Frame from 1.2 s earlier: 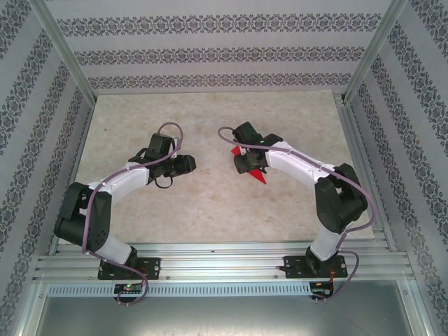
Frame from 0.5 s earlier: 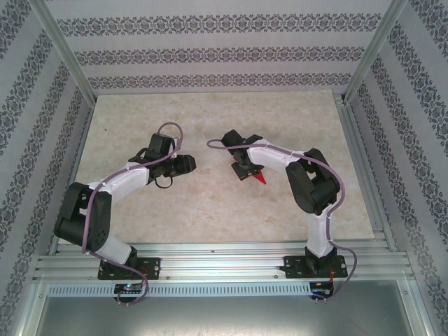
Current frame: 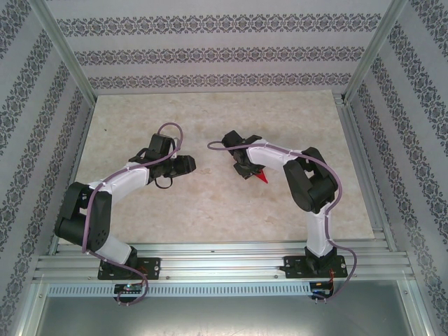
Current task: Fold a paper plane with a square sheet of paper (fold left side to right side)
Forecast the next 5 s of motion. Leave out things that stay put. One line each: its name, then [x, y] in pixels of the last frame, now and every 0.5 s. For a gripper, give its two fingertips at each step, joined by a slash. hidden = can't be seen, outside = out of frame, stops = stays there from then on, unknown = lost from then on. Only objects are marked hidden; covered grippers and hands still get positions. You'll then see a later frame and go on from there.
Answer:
red paper plane: [249, 161] [251, 158] [257, 158] [263, 158] [265, 158] [265, 158] [262, 136] [260, 126] [262, 129] stops
robot's left gripper: [185, 169]/[194, 166] [185, 170]/[194, 167] [185, 170]/[194, 167] [179, 164]/[193, 160] [176, 160]/[190, 157] [173, 159]/[189, 156] [161, 151]/[184, 148] [156, 151]/[180, 148] [156, 151]/[180, 148] [157, 152]/[181, 149] [149, 148]/[174, 144]
robot's right gripper: [249, 173]/[257, 168] [256, 167]/[260, 165] [262, 163]/[262, 163] [265, 165]/[267, 165] [265, 164]/[270, 164] [267, 167]/[272, 166] [264, 146]/[265, 146] [260, 135]/[263, 135] [261, 138]/[266, 138] [261, 138]/[269, 138] [272, 135]/[283, 135]

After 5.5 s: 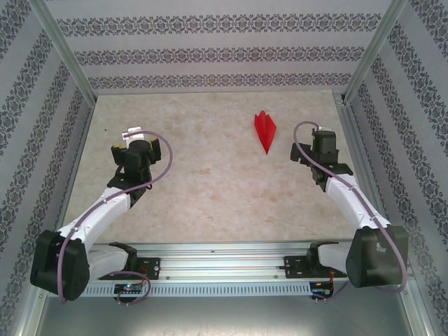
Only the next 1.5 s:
robot's left gripper: [122, 146]/[149, 141] [126, 157]/[151, 155] [129, 157]/[153, 156] [133, 155]/[157, 155]

